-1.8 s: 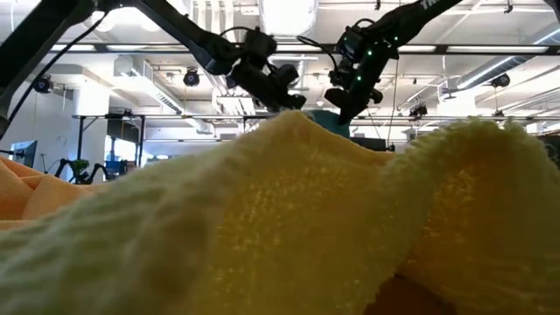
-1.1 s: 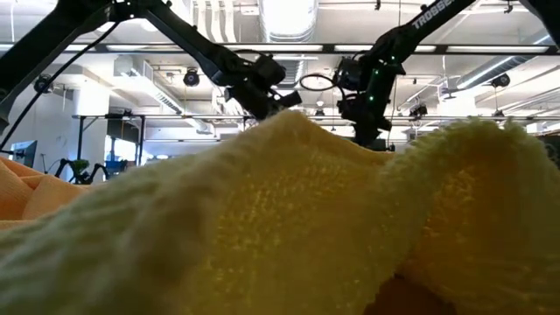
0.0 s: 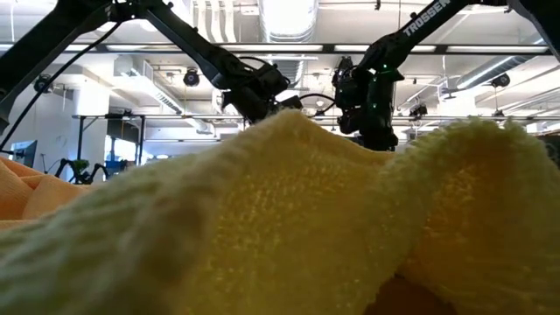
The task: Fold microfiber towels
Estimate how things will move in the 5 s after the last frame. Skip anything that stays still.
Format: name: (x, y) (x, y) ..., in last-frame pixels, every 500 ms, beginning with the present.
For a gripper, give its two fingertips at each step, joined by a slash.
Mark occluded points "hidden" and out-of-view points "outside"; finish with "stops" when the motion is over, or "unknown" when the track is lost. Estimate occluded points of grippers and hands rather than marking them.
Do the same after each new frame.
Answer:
robot's left gripper: (301, 160)/(301, 160) (299, 162)/(301, 161) (292, 133)/(295, 130) (276, 125)/(277, 121) (271, 133)/(271, 128) (264, 143)/(261, 138) (274, 135)/(272, 130) stops
robot's right gripper: (377, 172)/(377, 172) (375, 170)/(377, 172) (377, 140)/(382, 143) (381, 97)/(386, 103) (421, 111)/(430, 119) (446, 126)/(457, 133) (435, 109)/(446, 121) (412, 105)/(422, 113) (457, 153)/(470, 155) (466, 214)/(484, 206) (473, 221)/(476, 219)

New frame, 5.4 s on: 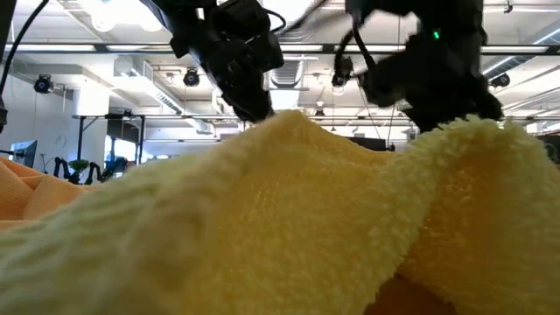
green microfiber towel: hidden (407, 178) (393, 166) (383, 159) (382, 158) (376, 153) (354, 140) (333, 142) (302, 171) (296, 175) (296, 175)
robot's left gripper: (280, 131)/(278, 125) (306, 102)/(303, 96) (319, 85)/(315, 80) (323, 93)/(318, 90) (322, 91)/(321, 90) (318, 71)/(318, 71) (315, 34)/(315, 34) (302, 36)/(302, 36) (265, 88)/(265, 88) (260, 96)/(260, 96) (258, 97)/(258, 97)
robot's right gripper: (437, 180)/(438, 180) (371, 123)/(371, 123) (334, 100)/(334, 100) (324, 83)/(324, 83) (325, 81)/(325, 81) (333, 71)/(333, 71) (351, 41)/(355, 48) (371, 27)/(375, 41) (381, 61)/(388, 79) (409, 107)/(417, 128) (401, 139)/(418, 159)

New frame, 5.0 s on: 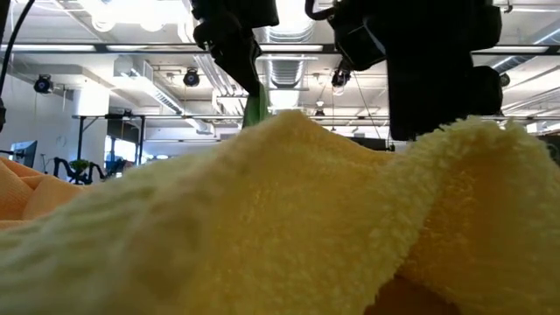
green microfiber towel: (296, 175) (294, 175) (293, 175) (292, 175) (292, 175) (292, 175) (292, 175) (295, 174) (298, 173) (309, 170) (351, 152)
yellow microfiber towel: (311, 227) (312, 227) (313, 227) (319, 230) (334, 236) (350, 242) (360, 245) (363, 246) stops
robot's left gripper: (258, 97)/(258, 97) (249, 101)/(249, 101) (248, 102)/(248, 102) (248, 102)/(248, 102) (248, 102)/(248, 102) (246, 101)/(246, 101) (244, 98)/(244, 98) (244, 99)/(244, 99) (243, 99)/(243, 99) (243, 99)/(243, 99) (241, 83)/(241, 83)
robot's right gripper: (401, 139)/(418, 159) (417, 210)/(437, 219) (423, 245)/(443, 247) (427, 233)/(429, 233) (444, 192)/(444, 192) (457, 181)/(459, 181) (441, 184)/(447, 184) (442, 175)/(443, 175) (441, 161)/(443, 161) (442, 165)/(443, 165) (457, 96)/(457, 96)

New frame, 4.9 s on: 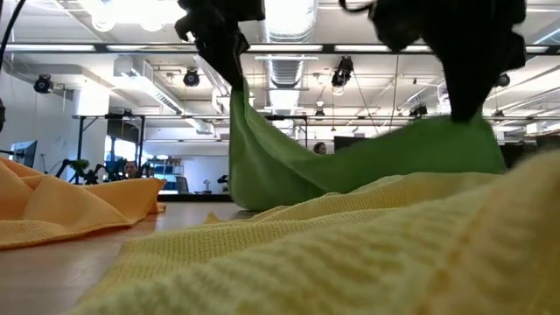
green microfiber towel: (348, 160) (361, 120) (318, 105) (312, 103) (309, 108) (326, 94) (336, 91) (329, 137) (322, 182) (324, 187) (326, 191)
robot's left gripper: (242, 91)/(242, 91) (237, 46)/(237, 46) (222, 20)/(222, 20) (212, 17)/(212, 17) (211, 17)/(211, 17) outside outside (205, 86)/(205, 86) (223, 152)/(223, 152) (220, 159)/(220, 159) (195, 179)/(195, 179)
robot's right gripper: (460, 122)/(460, 122) (441, 11)/(441, 11) outside (404, 5)/(404, 5) outside outside outside (438, 73)/(438, 73) (425, 139)/(425, 139) (439, 152)/(439, 152) (459, 170)/(459, 170)

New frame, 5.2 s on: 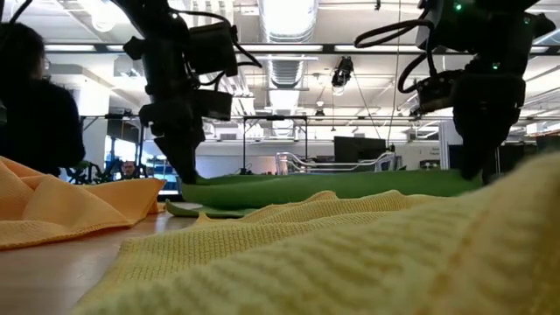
green microfiber towel: (327, 193) (326, 198) (324, 203) (322, 207) (322, 207) (322, 207) (322, 207) (357, 207) (383, 207) stops
robot's left gripper: (190, 184)/(190, 184) (187, 184)/(187, 184) (182, 179)/(178, 174) (202, 163)/(198, 155) (229, 171)/(227, 167) (241, 203)/(241, 202) (239, 212)/(238, 211) (250, 135)/(248, 129) (237, 114)/(236, 108) (231, 120)/(229, 113) (233, 117)/(232, 109)
robot's right gripper: (468, 179)/(468, 179) (461, 175)/(461, 175) (471, 171)/(471, 176) (449, 154)/(452, 159) (443, 159)/(453, 164) (435, 175)/(448, 181) (452, 210)/(465, 213) (478, 211)/(488, 209) (473, 186)/(482, 186) (448, 154)/(462, 164) (435, 207)/(460, 218)

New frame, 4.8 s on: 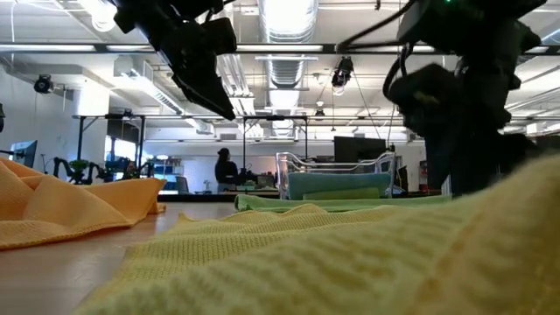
yellow microfiber towel: (366, 255) (366, 255) (367, 255) (344, 237) (304, 207) (265, 177) (256, 171) (250, 169) (236, 164) (212, 163) (182, 163)
robot's left gripper: (233, 117)/(231, 110) (234, 117)/(232, 110) (234, 117)/(232, 109) (223, 108)/(220, 100) (223, 76)/(221, 65) (242, 58)/(236, 37) (241, 60)/(239, 50) (239, 53)/(239, 53) (225, 68)/(225, 68) (201, 79)/(201, 79) (185, 70)/(185, 70)
robot's right gripper: (434, 191)/(454, 202) (438, 220)/(462, 228) (448, 233)/(452, 234) (380, 159)/(380, 159) (288, 64)/(288, 64) (252, 40)/(252, 40) (258, 46)/(258, 46) (257, 45)/(258, 47) (275, 45)/(284, 62) (282, 52)/(290, 66) (286, 59)/(294, 71)

